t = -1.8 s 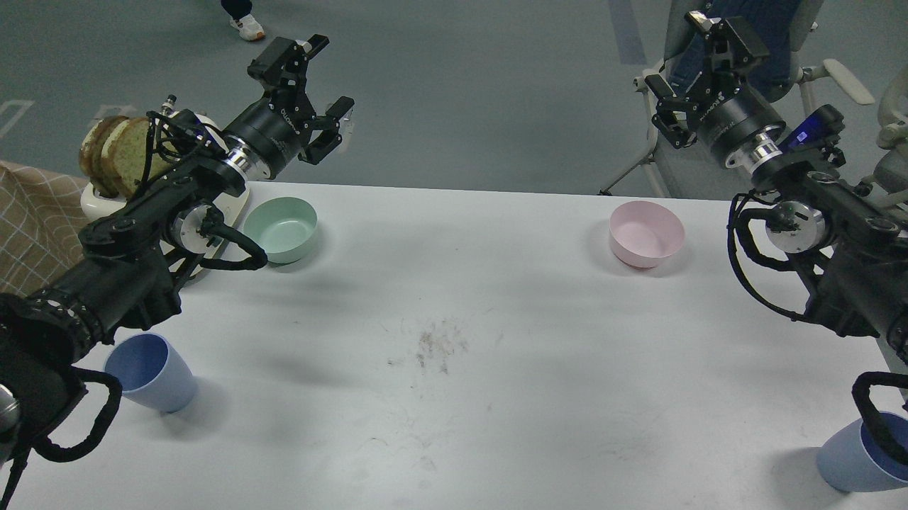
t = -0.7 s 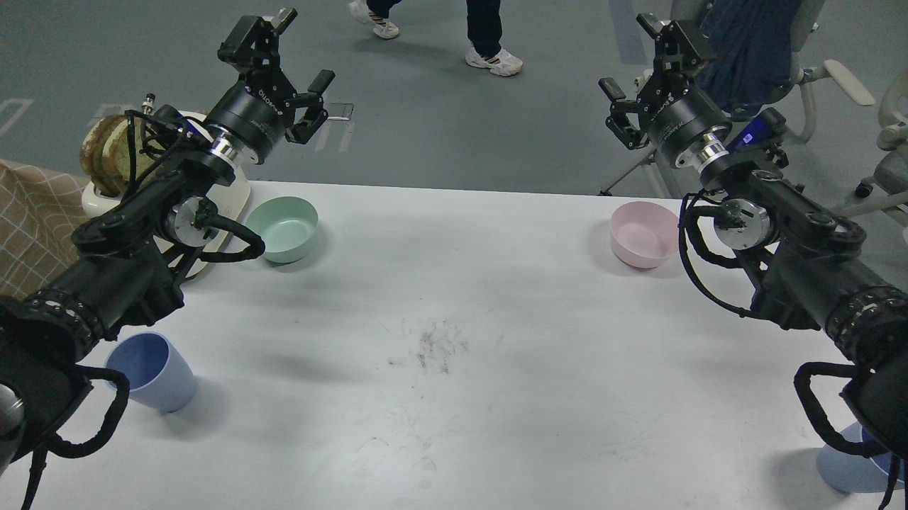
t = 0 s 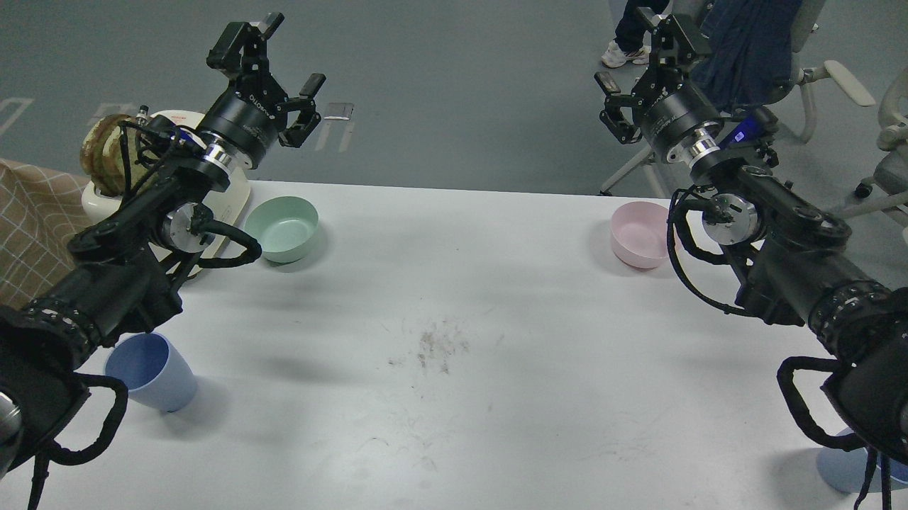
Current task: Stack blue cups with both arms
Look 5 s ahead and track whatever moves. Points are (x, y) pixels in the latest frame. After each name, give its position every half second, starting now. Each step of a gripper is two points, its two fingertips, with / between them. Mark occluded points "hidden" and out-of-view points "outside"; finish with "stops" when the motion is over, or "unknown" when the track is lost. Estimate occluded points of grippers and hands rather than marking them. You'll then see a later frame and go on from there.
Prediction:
blue cup: (150, 373) (150, 373) (150, 373) (150, 373) (150, 373) (150, 373) (150, 368) (183, 322) (343, 241) (484, 293) (506, 319)
robot's left gripper: (278, 19)/(319, 75) (277, 17)/(320, 72) outside/(310, 45) (259, 60)/(233, 74) (149, 310)/(101, 281) (146, 348)/(115, 334) (126, 353)/(126, 353) (149, 285)/(149, 285) (335, 216)/(335, 216) (507, 265)/(507, 265) (509, 292)/(509, 292)
robot's right gripper: (640, 12)/(601, 71) (639, 6)/(599, 65) (643, 5)/(602, 64) (644, 4)/(603, 64) (646, 8)/(606, 67) (640, 15)/(601, 74) (639, 17)/(600, 75) outside/(610, 55) outside outside outside

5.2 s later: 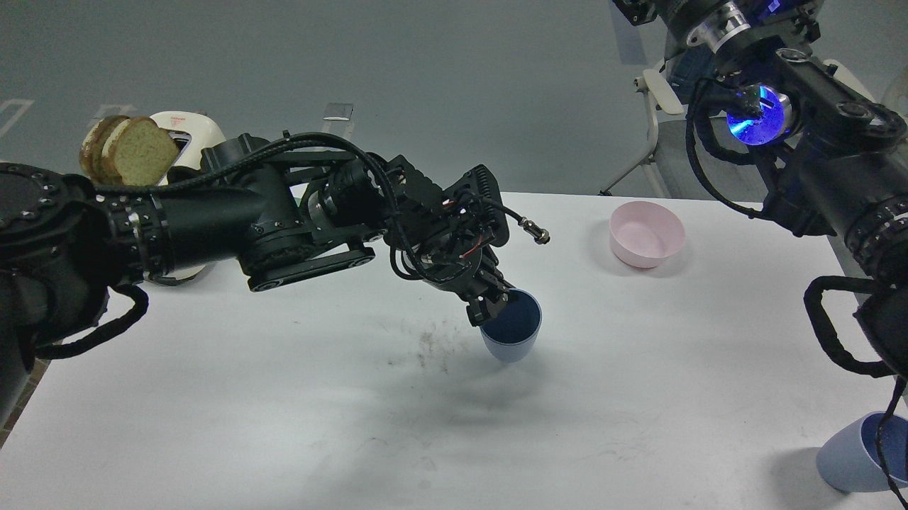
blue cup: (865, 453) (865, 453) (865, 453) (865, 453) (865, 453) (865, 453) (865, 453) (865, 453) (855, 431) (766, 259) (602, 214)
robot's left gripper: (511, 299)/(511, 299) (506, 325)/(495, 283) (570, 263)/(543, 220) outside/(399, 11) (382, 21)/(380, 74) (389, 39)/(386, 91) stops
robot's right gripper: outside outside outside outside/(748, 41) (853, 314)/(903, 321) (896, 411)/outside (895, 428)/outside (887, 442)/(889, 441) (879, 420)/(879, 420) (802, 260)/(802, 260) (606, 190)/(606, 190)

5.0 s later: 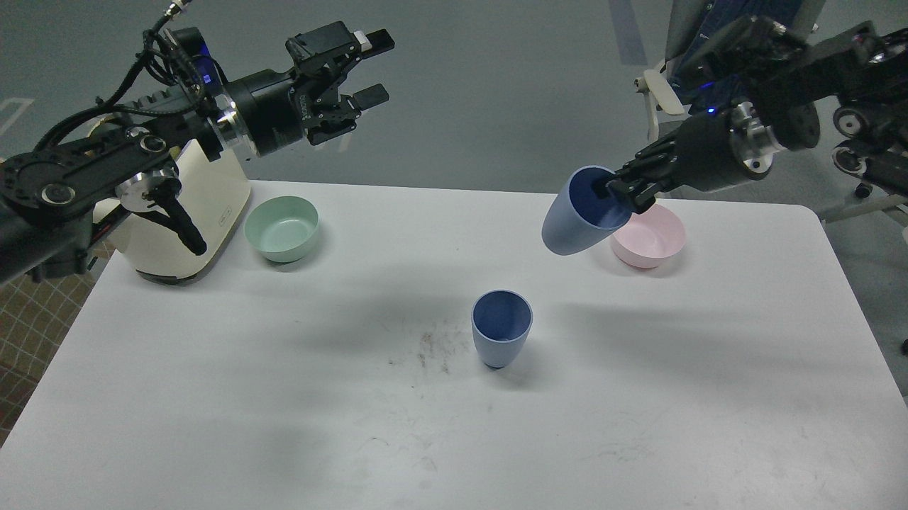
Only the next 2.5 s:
blue cup: (586, 211) (549, 246) (513, 281) (514, 292) (507, 304) (508, 307)
robot's left gripper: (387, 39)/(385, 91) (384, 39)/(383, 90) (381, 36)/(380, 88) (378, 25)/(378, 79) (377, 25)/(377, 79) outside/(355, 56)
robot's right gripper: (591, 195)/(591, 195) (512, 246)/(512, 246) (519, 263)/(519, 263) (519, 276)/(524, 267) (516, 285)/(535, 256) (519, 55)/(560, 72)

